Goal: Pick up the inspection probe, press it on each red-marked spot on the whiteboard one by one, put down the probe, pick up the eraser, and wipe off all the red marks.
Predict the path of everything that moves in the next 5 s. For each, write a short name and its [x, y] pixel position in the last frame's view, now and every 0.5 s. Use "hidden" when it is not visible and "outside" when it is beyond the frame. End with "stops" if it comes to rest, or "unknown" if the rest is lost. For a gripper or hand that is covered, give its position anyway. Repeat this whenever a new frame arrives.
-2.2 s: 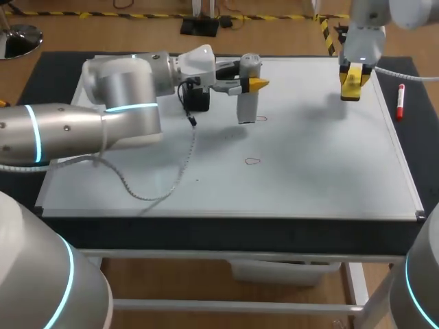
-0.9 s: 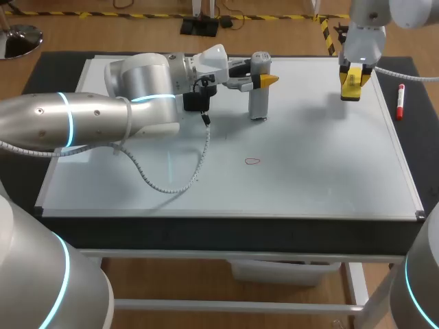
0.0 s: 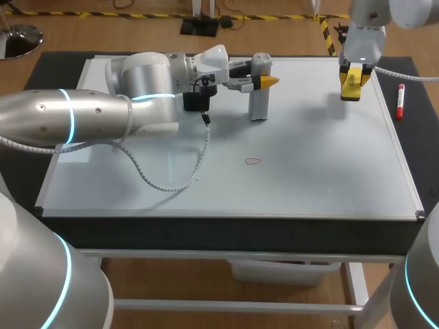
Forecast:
gray cylindrical inspection probe: [260, 86] [244, 84] [223, 86] [190, 98] [170, 100] [164, 99] stops
yellow whiteboard eraser: [351, 84] [351, 84] [351, 84] [351, 84] [349, 84] [320, 89] [280, 96] [259, 105] [256, 114] [260, 116] [270, 114]
robot's left gripper: [269, 71] [267, 64] [233, 68] [197, 82] [176, 84] stops
robot's right gripper: [353, 82] [353, 82] [353, 82] [353, 82] [353, 82] [321, 86] [284, 94] [261, 102] [258, 111] [262, 113] [273, 112]

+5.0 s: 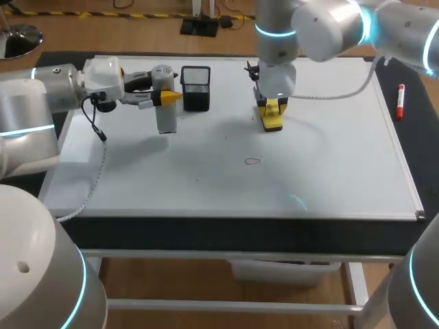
gray cylindrical inspection probe: [165, 99] [165, 99] [165, 99] [165, 99] [165, 99] [165, 99] [165, 99] [165, 99] [165, 99] [165, 99] [180, 102]
yellow whiteboard eraser: [270, 114] [268, 104] [260, 103] [251, 112] [255, 115] [264, 114] [278, 110] [303, 99] [328, 89] [341, 84] [342, 84]
robot's left gripper: [173, 83] [173, 83] [173, 83] [173, 83] [173, 83] [173, 83] [173, 83] [173, 83] [173, 83] [173, 83] [183, 84]
robot's right gripper: [273, 112] [281, 107] [263, 100] [252, 110] [257, 113] [266, 112] [280, 109] [296, 97] [331, 85] [344, 82] [344, 82]

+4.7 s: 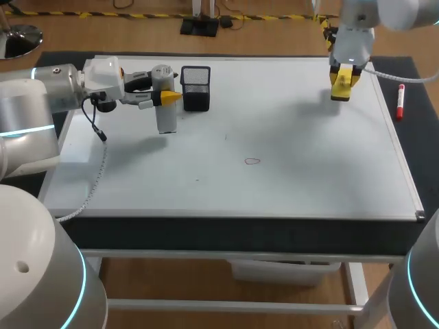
gray cylindrical inspection probe: [165, 99] [191, 104] [220, 113] [248, 123] [260, 128] [256, 131] [252, 134] [252, 132] [251, 130] [215, 115] [184, 104]
robot's left gripper: [173, 83] [201, 88] [247, 106] [270, 112] [272, 114] [268, 117] [264, 119] [263, 120] [263, 119] [227, 101] [186, 85]

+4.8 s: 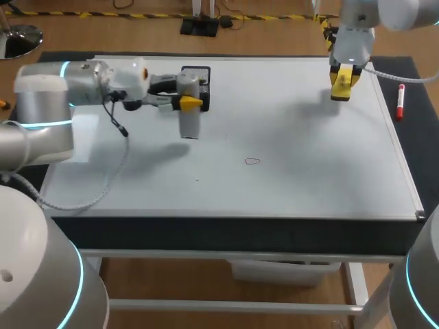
gray cylindrical inspection probe: [189, 104] [176, 104] [164, 103] [152, 103] stops
yellow whiteboard eraser: [342, 84] [337, 92] [332, 100] [327, 108] [304, 131] [281, 146] [263, 155] [252, 160] [251, 164] [257, 164] [269, 158]
robot's left gripper: [199, 89] [172, 81] [159, 85] stops
robot's right gripper: [344, 82] [344, 82] [344, 82] [331, 106] [310, 130] [286, 142] [264, 150] [255, 157] [255, 160] [260, 161] [272, 156]

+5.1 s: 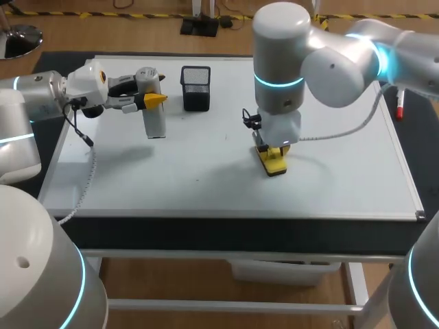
yellow whiteboard eraser: [272, 157] [283, 137] [288, 125] [281, 112] [273, 100] [269, 93] stops
robot's right gripper: [274, 155] [285, 136] [291, 123] [285, 111] [273, 95] [271, 90] [272, 91] [279, 85] [307, 60] [323, 37] [330, 31]

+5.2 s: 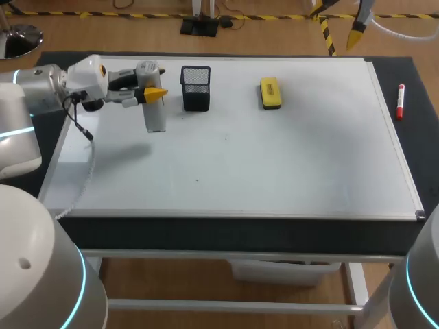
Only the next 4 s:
gray cylindrical inspection probe: [152, 96] [164, 53] [189, 40] [195, 40] [194, 47] [196, 56] [197, 65] [196, 70] [195, 73]
robot's left gripper: [160, 79] [174, 35] [200, 21] [205, 23] [203, 29] [204, 40] [206, 49] [205, 55] [203, 57]

